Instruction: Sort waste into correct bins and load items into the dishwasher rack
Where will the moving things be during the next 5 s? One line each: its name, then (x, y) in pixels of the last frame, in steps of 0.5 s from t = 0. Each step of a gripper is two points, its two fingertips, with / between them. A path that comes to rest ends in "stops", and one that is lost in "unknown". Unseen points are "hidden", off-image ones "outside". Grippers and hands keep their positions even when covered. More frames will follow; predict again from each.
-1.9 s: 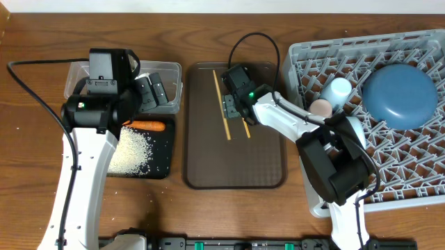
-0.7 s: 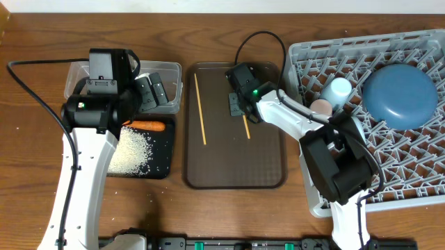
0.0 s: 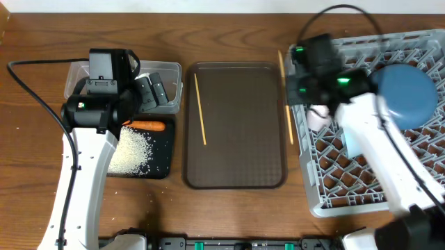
wooden chopstick: (286, 97) (287, 111) stops
wooden chopstick: (200, 109) (200, 109) (200, 109) (200, 109) (208, 108) (218, 107) (224, 108) (228, 106) (230, 104) (230, 104) (220, 116)
robot's right gripper: (297, 90)/(297, 90) (336, 92)/(336, 92) (273, 73)/(273, 73) (201, 96)/(211, 93) (200, 109)/(207, 107) (213, 104)/(216, 104) (223, 118)/(230, 117) (233, 115)/(238, 115) (233, 118)/(233, 118) (234, 116)/(234, 116) (240, 107)/(240, 107)

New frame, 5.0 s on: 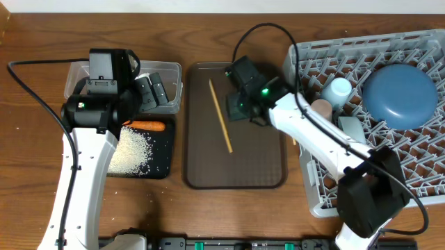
wooden chopstick: (220, 116) (206, 121) (198, 123) (207, 122) (220, 118) (229, 116) (231, 115) (232, 114) (233, 113) (242, 108) (283, 96)
robot's right gripper: (240, 107)/(240, 107) (211, 102)/(229, 98) (194, 122)/(208, 117) (208, 120)/(224, 115) (224, 123)/(240, 119) (220, 124)/(248, 113) (220, 124)/(243, 114) (235, 117)/(235, 117) (235, 116)/(235, 116) (239, 117)/(239, 117) (285, 94)/(285, 94)

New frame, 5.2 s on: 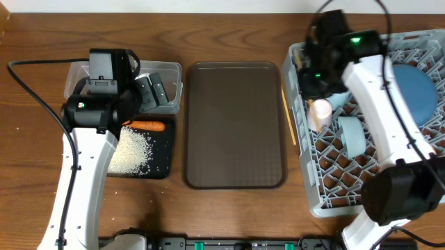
wooden chopstick: (308, 90) (350, 90) (362, 91) (367, 94) (355, 102) hidden hidden hidden hidden hidden (372, 103)
grey dishwasher rack: (378, 121) (378, 121) (378, 121) (378, 121) (378, 121) (378, 121) (378, 121) (380, 121) (389, 122) (395, 122) (395, 122)
large dark blue bowl: (400, 97) (400, 97) (400, 97) (400, 97) (400, 97) (400, 97) (400, 97) (402, 97) (414, 97) (421, 98) (421, 98)
light blue cup: (336, 94) (336, 94) (336, 94) (336, 94) (336, 94) (336, 94) (336, 94) (336, 94) hidden (358, 90) (358, 90)
pink cup: (319, 115) (319, 115) (319, 115) (319, 115) (319, 115) (319, 115) (319, 115) (322, 114) (333, 112) (340, 110) hidden
small light blue bowl: (352, 137) (352, 137) (352, 137) (352, 137) (352, 137) hidden hidden hidden hidden hidden (372, 134)
robot's right gripper: (310, 94)/(310, 94) (353, 93)/(353, 93) (373, 94)/(373, 94) (372, 93)/(372, 93) (365, 92)/(386, 91) (299, 72)/(314, 69) (258, 90)/(260, 89) (287, 97)/(288, 97) (316, 98)/(316, 98) (297, 93)/(300, 93) (284, 105)/(292, 103)

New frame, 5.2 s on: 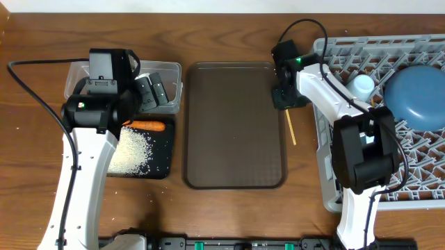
wooden chopstick: (287, 111) (287, 111) (288, 111) (289, 111) (292, 108) (295, 106) (315, 103) (359, 99) (392, 97) (383, 99) (383, 99)
robot's right gripper: (284, 105)/(293, 103) (290, 104)/(294, 103) (287, 109)/(292, 109) (286, 109)/(293, 108) (290, 110)/(290, 110) (295, 103)/(295, 103) (316, 94)/(316, 94) (390, 93)/(390, 93) (394, 95)/(394, 95) (368, 93)/(393, 93) (329, 85)/(329, 85)

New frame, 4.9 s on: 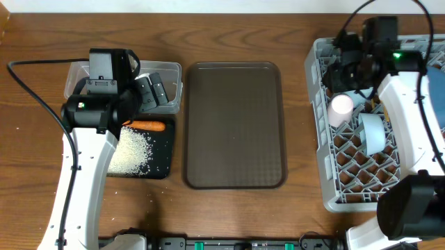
wooden chopstick: (383, 99) (383, 99) (383, 99) (383, 99) (383, 99) hidden (382, 99) (379, 98) (375, 96) (373, 95) (370, 93)
grey dishwasher rack: (395, 122) (395, 122) (395, 122) (395, 122) (395, 122) (395, 122) (394, 122) (391, 121) (388, 119) (386, 118) (383, 116)
large dark blue bowl: (421, 98) (421, 98) (421, 98) (421, 98) (421, 98) (421, 98) (420, 98) (418, 98) (414, 96) (412, 95) (409, 92)
light blue cup: (358, 90) (358, 90) (358, 90) (358, 90) (358, 90) hidden hidden hidden hidden hidden (346, 82)
pink cup: (340, 110) (340, 110) (340, 110) (340, 110) (340, 110) (340, 110) (339, 110) (336, 108) (331, 105) (329, 103) (326, 101)
small light blue bowl: (372, 134) (372, 134) (372, 134) (372, 134) (372, 134) (372, 134) (371, 134) (367, 132) (362, 129) (360, 127) (356, 125)
robot's right gripper: (326, 81)/(330, 80) (363, 99)/(363, 99) (385, 117)/(385, 117) (392, 116)/(392, 116) (344, 75)/(353, 78) (310, 97)/(326, 96) (322, 103)/(322, 103) (314, 101)/(317, 100) (313, 94)/(313, 94) (311, 91)/(311, 91) (307, 90)/(307, 90)

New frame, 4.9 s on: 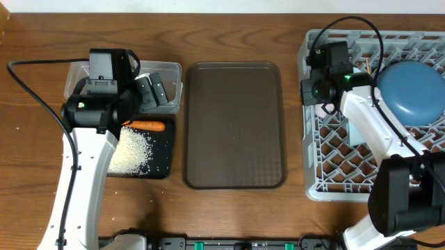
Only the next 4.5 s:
wooden chopstick: (372, 94) (362, 91) (362, 90) hidden hidden hidden hidden (362, 90) stops
grey dishwasher rack: (385, 117) (375, 112) stops
large dark blue bowl: (411, 94) (401, 87) stops
light blue cup: (348, 83) (337, 80) (336, 78) hidden hidden hidden hidden (336, 78) stops
pink cup: (327, 101) (318, 100) stops
small light blue bowl: (358, 126) (349, 122) stops
robot's right gripper: (309, 90)/(309, 90) (300, 89)/(300, 89) (295, 81)/(295, 81) (283, 70)/(301, 67) (279, 63)/(312, 59) (279, 63)/(312, 58) (284, 58)/(320, 52) (328, 71)/(373, 68) (336, 119)/(373, 123) (329, 132)/(364, 134)

